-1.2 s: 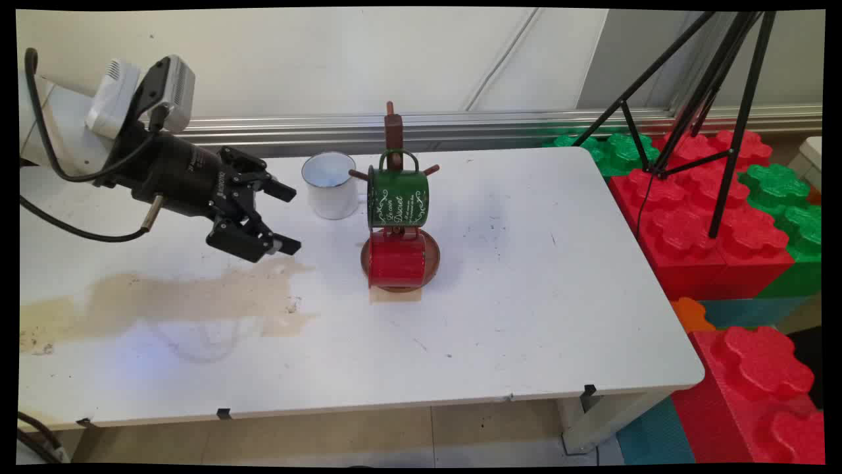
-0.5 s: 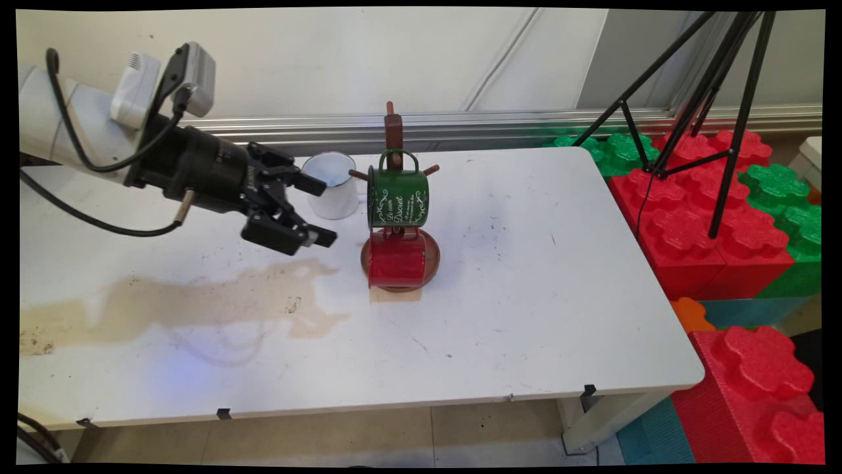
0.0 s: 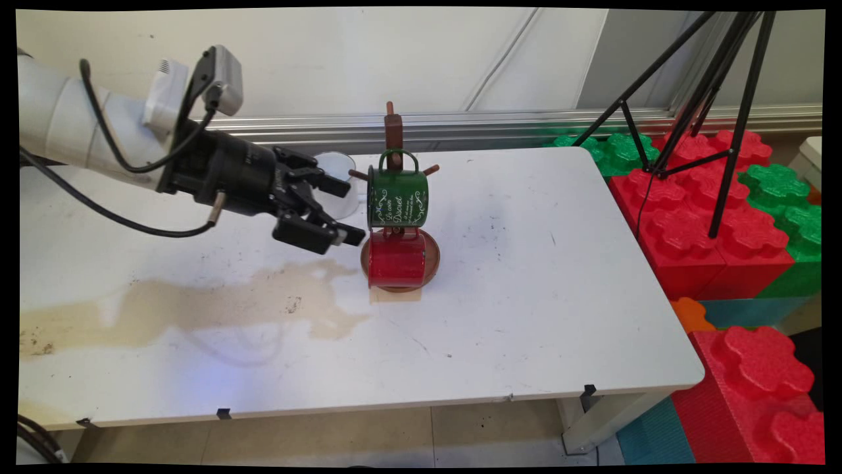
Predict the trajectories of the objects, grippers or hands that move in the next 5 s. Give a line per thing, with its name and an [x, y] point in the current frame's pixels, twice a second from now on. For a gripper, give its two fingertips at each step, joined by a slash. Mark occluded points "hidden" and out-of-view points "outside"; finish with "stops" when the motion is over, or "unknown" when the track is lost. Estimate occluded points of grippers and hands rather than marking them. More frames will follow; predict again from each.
green mug with white lettering: [399, 195] [399, 195] [399, 195] [400, 195] [407, 198] [409, 199] [408, 199] [407, 202] [402, 206] [394, 217] [367, 222]
black two-finger gripper: [363, 238]/[349, 190] [384, 238]/[367, 192] [399, 240]/[381, 195] [411, 236]/[396, 205] [404, 226]/[399, 215] [402, 225]/[399, 218] [401, 227]/[398, 220] [398, 230]/[397, 223] [390, 235]/[389, 229] [379, 247]/[379, 240] [350, 251]/[351, 245]

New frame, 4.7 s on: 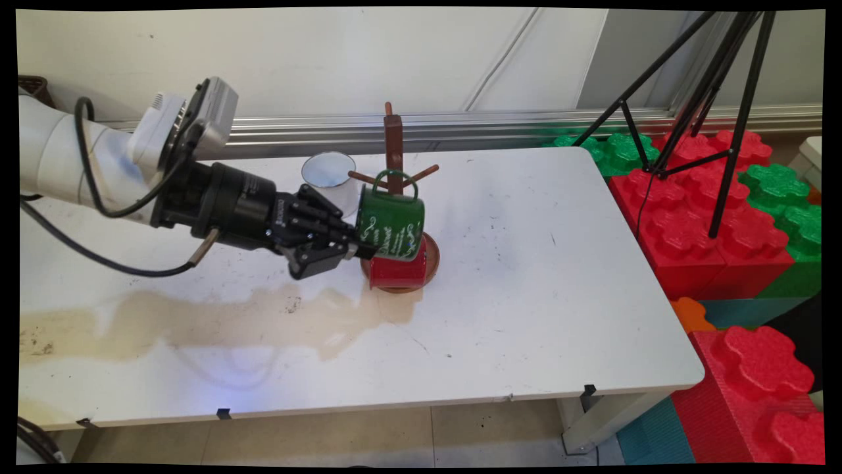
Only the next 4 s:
green mug with white lettering: [391, 221] [356, 222] [320, 224] [289, 221] [267, 229] [267, 235] [269, 240] [269, 246] [267, 250]
black two-finger gripper: [375, 252]/[375, 245] [338, 251]/[339, 244] [301, 250]/[302, 244] [269, 245]/[272, 240] [249, 251]/[251, 245] [250, 255]/[252, 250] [253, 259]/[256, 254] stops

